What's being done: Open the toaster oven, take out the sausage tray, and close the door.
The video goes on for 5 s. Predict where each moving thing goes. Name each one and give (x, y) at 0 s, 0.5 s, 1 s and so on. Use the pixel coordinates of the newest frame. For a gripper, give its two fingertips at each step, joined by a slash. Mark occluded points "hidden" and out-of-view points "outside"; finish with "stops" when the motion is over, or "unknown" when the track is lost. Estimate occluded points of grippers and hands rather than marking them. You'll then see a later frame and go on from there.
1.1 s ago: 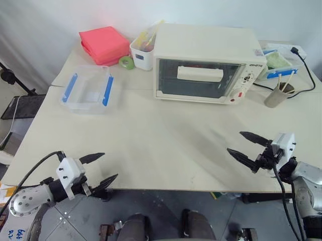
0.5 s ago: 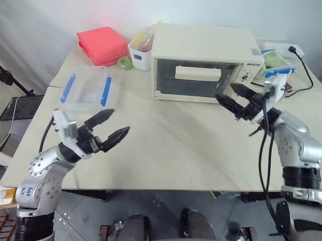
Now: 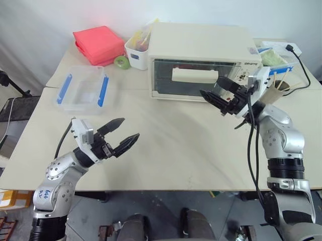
glass oven door with white handle: (192, 81) (191, 93) (190, 104) (190, 113) (186, 118) (183, 118) (180, 117) (178, 116) (176, 115) (180, 115) (182, 115)
ridged metal tray: (190, 71) (190, 71) (191, 71) (192, 72) (189, 71) (186, 71) (182, 71) (181, 71) (180, 73) (183, 83) (184, 94)
red sausage: (184, 66) (184, 66) (185, 66) (187, 67) (183, 66) (180, 66) (177, 66) (175, 66) (175, 69) (180, 81) (181, 90)
red sausage: (203, 69) (203, 69) (204, 70) (206, 70) (202, 70) (199, 70) (195, 69) (194, 69) (195, 72) (200, 83) (202, 95)
left gripper: (125, 118)/(140, 134) (139, 108)/(148, 117) (158, 92)/(160, 96) (162, 104)/(164, 107) (150, 113)/(157, 121) (134, 108)/(150, 121) (135, 93)/(152, 105) (144, 72)/(160, 85) (146, 70)/(161, 82) (146, 76)/(160, 87) (142, 88)/(153, 97)
right gripper: (216, 79)/(200, 90) (212, 98)/(198, 115) (210, 116)/(196, 135) (222, 110)/(207, 130) (215, 90)/(200, 107) (186, 75)/(180, 85) (179, 70)/(179, 77) (176, 76)/(176, 80) (175, 81)/(176, 84) (180, 93)/(180, 96) (180, 105)/(181, 108)

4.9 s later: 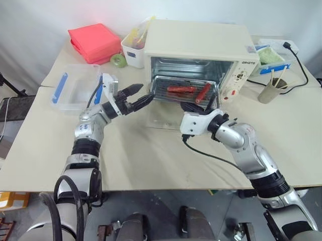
glass oven door with white handle: (182, 115) (183, 116) (184, 116) (184, 116) (184, 116) (183, 116) (182, 117) (184, 116) (186, 104) (190, 83) (196, 82)
ridged metal tray: (184, 91) (182, 104) (178, 111) (175, 118) (170, 122) (168, 121) (147, 125) (112, 129) (103, 129) (123, 131) (173, 133)
red sausage: (181, 89) (180, 96) (175, 101) (169, 106) (163, 109) (163, 115) (141, 122) (104, 132) (99, 135) (116, 138) (158, 138)
red sausage: (203, 93) (201, 102) (196, 106) (190, 110) (185, 111) (187, 114) (169, 118) (127, 118) (110, 121) (122, 126) (165, 131)
left gripper: (143, 84)/(155, 94) (135, 102)/(144, 107) (139, 112)/(138, 118) (143, 115)/(138, 123) (147, 120)/(144, 124) (145, 123)/(142, 126) (123, 130)/(120, 133) (91, 141)/(90, 145) (86, 143)/(86, 146) (103, 142)/(102, 145) (148, 135)/(146, 139)
right gripper: (180, 102)/(181, 105) (178, 115)/(179, 118) (175, 124)/(176, 127) (173, 133)/(174, 135) (170, 137)/(171, 140) (175, 136)/(174, 140) (197, 135)/(195, 146) (230, 132)/(230, 135) (223, 112)/(223, 115) (230, 104)/(228, 112) (243, 136)/(235, 156)

